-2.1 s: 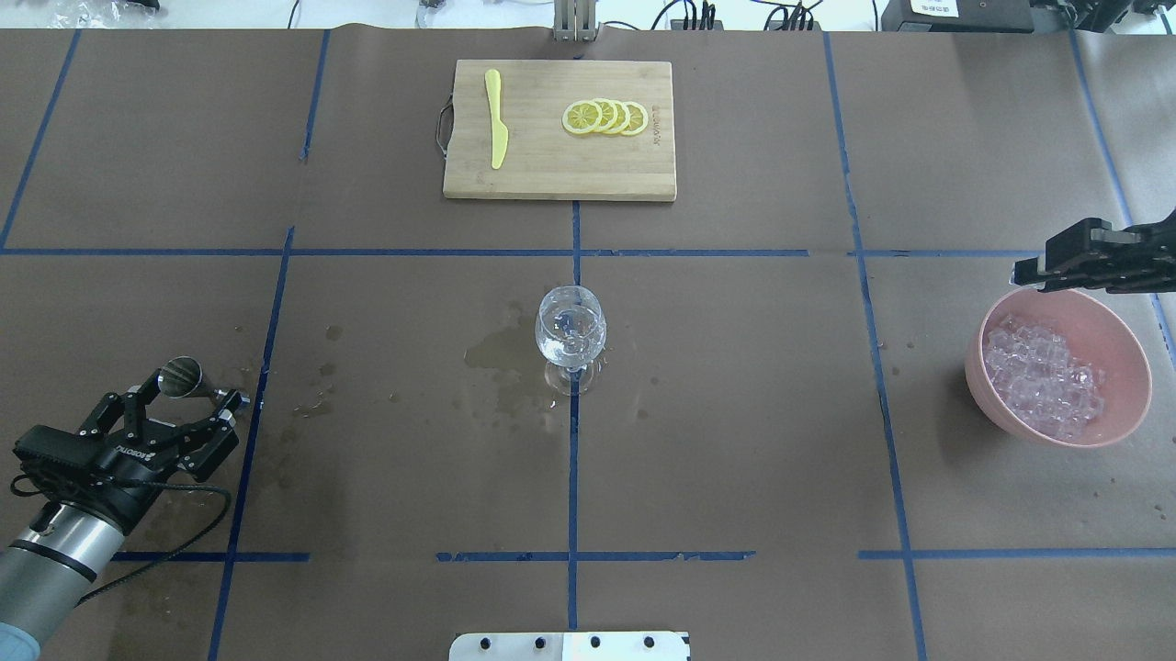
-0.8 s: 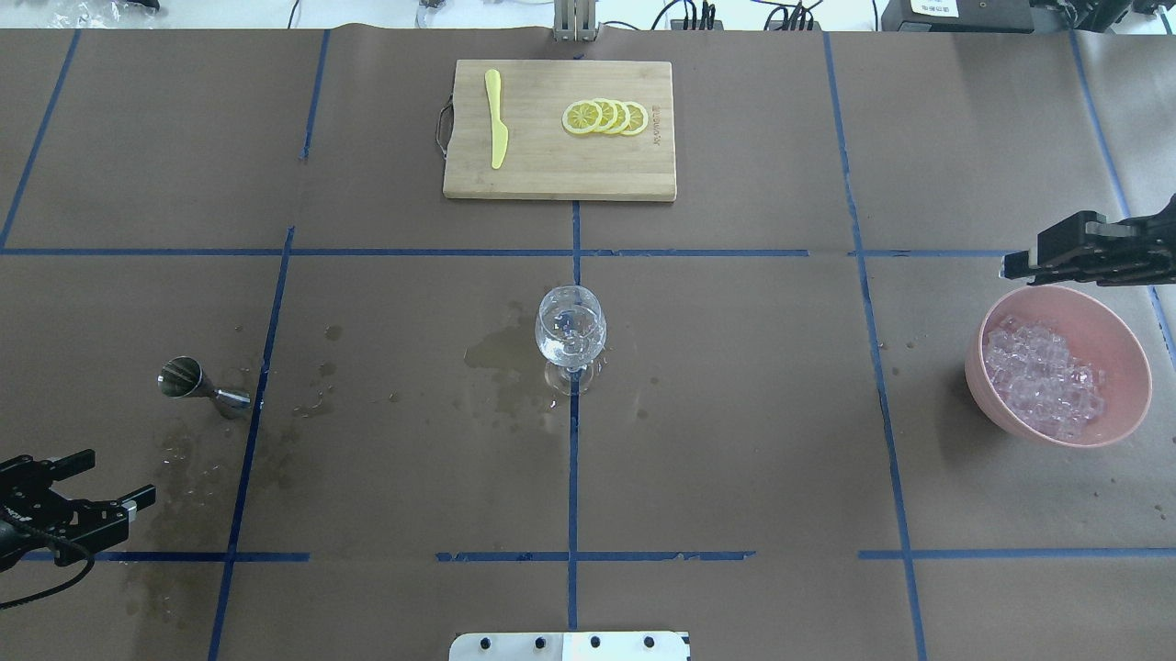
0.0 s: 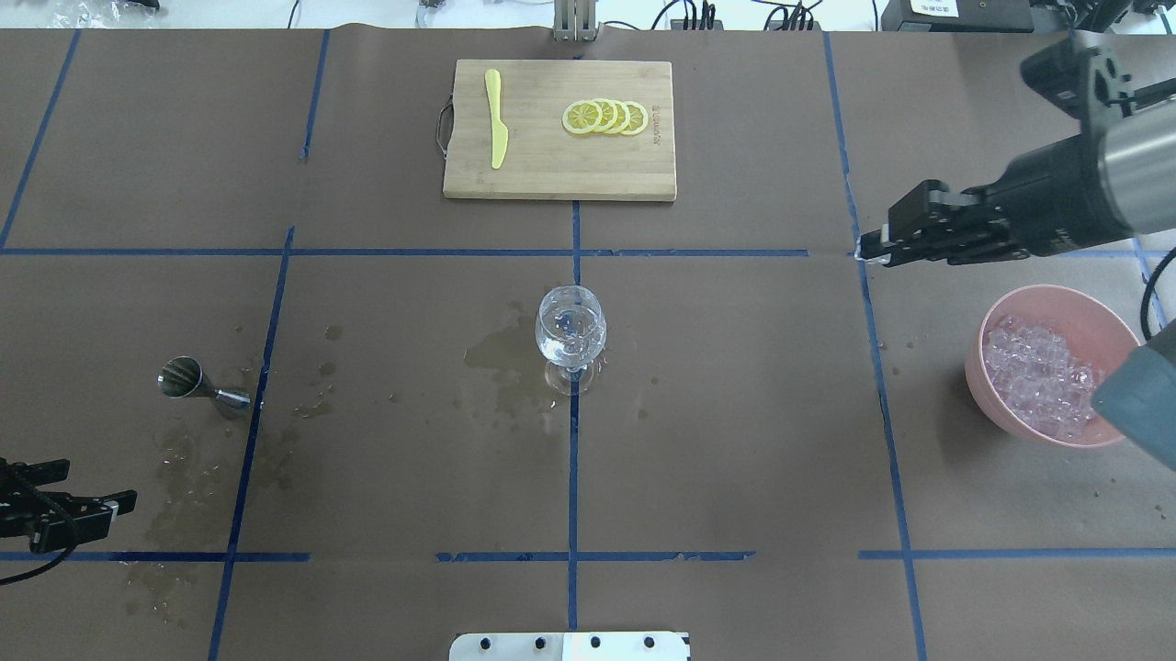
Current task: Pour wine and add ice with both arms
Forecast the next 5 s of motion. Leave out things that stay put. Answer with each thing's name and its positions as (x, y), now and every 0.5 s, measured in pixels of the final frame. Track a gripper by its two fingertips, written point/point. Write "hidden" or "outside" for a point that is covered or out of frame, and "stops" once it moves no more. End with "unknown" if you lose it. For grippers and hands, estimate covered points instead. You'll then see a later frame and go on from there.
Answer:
clear ice cube: (860, 255) (750, 271) (637, 298) (583, 312) (571, 327) stops
robot's left gripper: (67, 475)/(129, 504) (74, 457)/(142, 480) (57, 432)/(131, 452) (41, 410)/(117, 430) (21, 369)/(101, 390) outside/(73, 286) outside/(45, 157) outside/(62, 101) outside outside outside
robot's right gripper: (814, 252)/(833, 259) (673, 278)/(694, 283) (585, 299)/(608, 304) (569, 307)/(592, 312) (564, 309)/(589, 314) (541, 297)/(618, 314) (589, 256)/(669, 275) (715, 205)/(794, 207) (859, 171)/(932, 160) (1023, 155)/(1089, 134) outside

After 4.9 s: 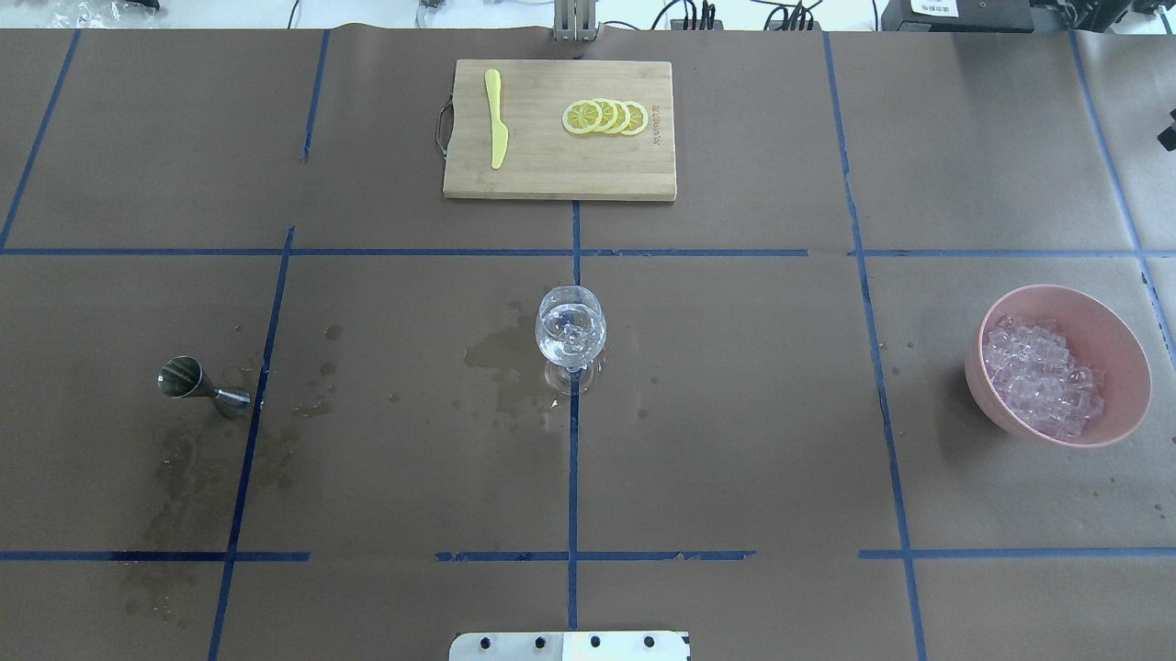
robot's right gripper: (1161, 148)/outside outside outside outside outside outside outside outside stops

